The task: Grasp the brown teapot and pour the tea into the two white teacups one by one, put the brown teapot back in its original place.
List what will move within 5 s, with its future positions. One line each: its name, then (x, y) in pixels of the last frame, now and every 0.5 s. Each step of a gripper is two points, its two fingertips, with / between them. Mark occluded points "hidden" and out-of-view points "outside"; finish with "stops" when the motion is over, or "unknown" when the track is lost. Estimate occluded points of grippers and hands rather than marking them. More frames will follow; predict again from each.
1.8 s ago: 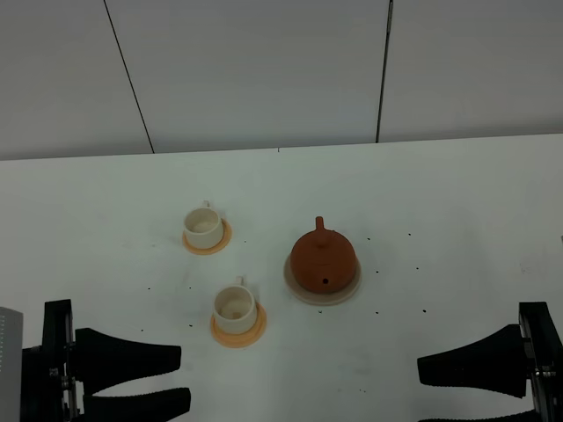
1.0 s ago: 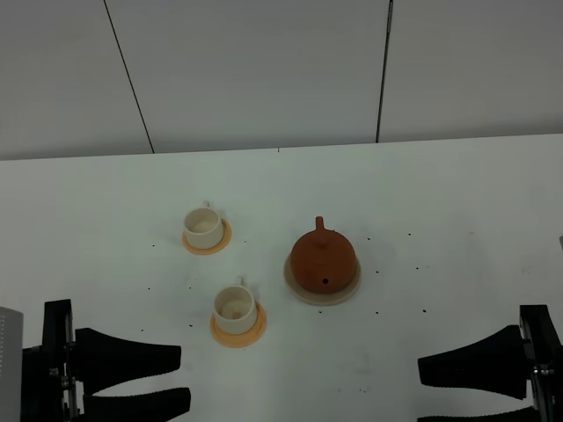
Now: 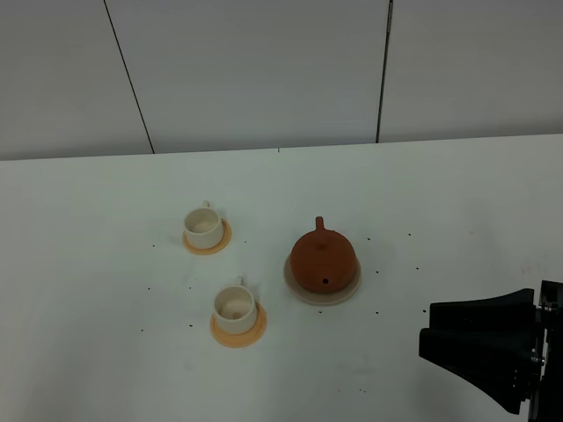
right gripper: (430, 316)/(421, 343) (431, 308)/(421, 334) (432, 304)/(421, 328) (431, 309)/(420, 334) (430, 311)/(419, 334) (421, 258)/(415, 272) (396, 184)/(394, 200) (365, 162)/(369, 182) (340, 173)/(355, 185) (327, 199)/(343, 207) (320, 212)/(338, 219)

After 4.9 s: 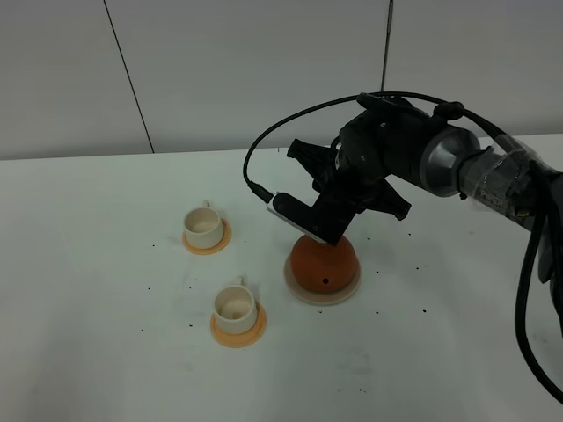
right gripper: (321, 210)/(339, 217) (315, 223)/(333, 229) (313, 226)/(329, 232) (315, 227)/(326, 231) (317, 228)/(326, 231) (318, 228)/(327, 232) (323, 230)/(332, 233) (328, 233)/(337, 236) (333, 236)/(342, 240) stops

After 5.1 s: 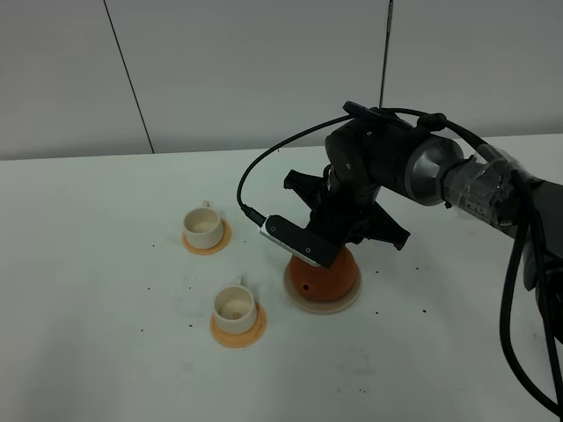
right gripper: (333, 240)/(341, 244) (323, 237)/(332, 242) (322, 236)/(331, 241) (321, 236)/(333, 242) (320, 236)/(334, 243) stops

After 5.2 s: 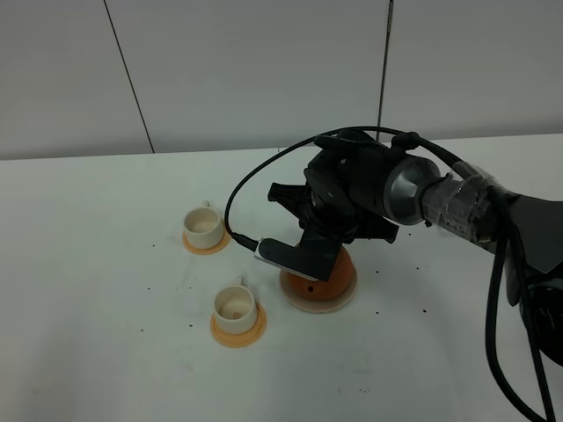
brown teapot: (319, 268) (319, 268) (319, 269) (319, 271) (318, 273) (317, 276) (315, 279) (310, 275) (313, 274) (316, 273) (309, 266)
right gripper: (318, 240)/(334, 245) (320, 241)/(332, 245) (321, 243)/(332, 247) (323, 244)/(332, 248) (324, 247)/(332, 251) (325, 250)/(333, 254) (327, 253)/(335, 257) (325, 249)/(333, 253) (331, 248)/(338, 253) (338, 247)/(344, 252) (338, 242)/(344, 249)

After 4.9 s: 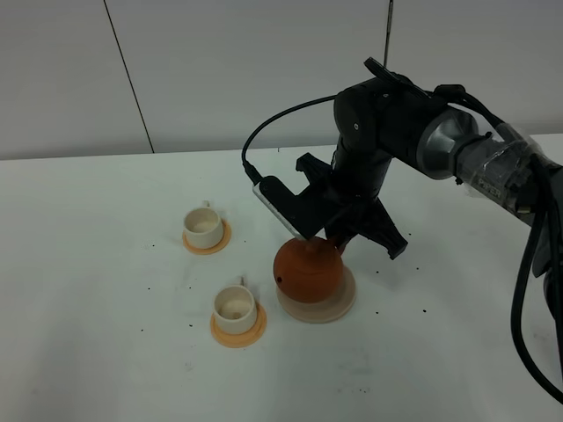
brown teapot: (310, 269) (309, 247) (304, 233) (300, 212) (299, 211) (290, 232) (284, 207) (282, 204) (277, 209) (278, 203) (275, 209)
right gripper: (337, 244)/(343, 251) (343, 232)/(346, 239) (343, 229)/(344, 236) (340, 219)/(338, 226) (340, 221)/(336, 228) (331, 238)/(328, 245) (326, 216)/(323, 223) (321, 220)/(316, 226) (314, 226)/(309, 232) stops

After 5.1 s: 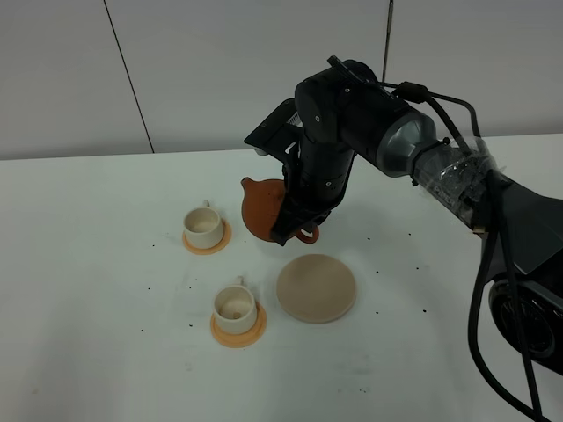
brown teapot: (274, 210) (279, 215) (271, 206) (265, 197) (262, 197) (252, 186) (252, 181) (247, 180) hidden hidden hidden
right gripper: (311, 226)/(305, 232) (317, 228)/(312, 234) (309, 217)/(305, 224) (304, 207)/(300, 213) (300, 206)/(296, 212) (290, 191)/(288, 197) (290, 183)/(288, 189) (285, 178)/(284, 184) (283, 180)/(282, 186) (282, 182)/(281, 188) (280, 185)/(280, 191)

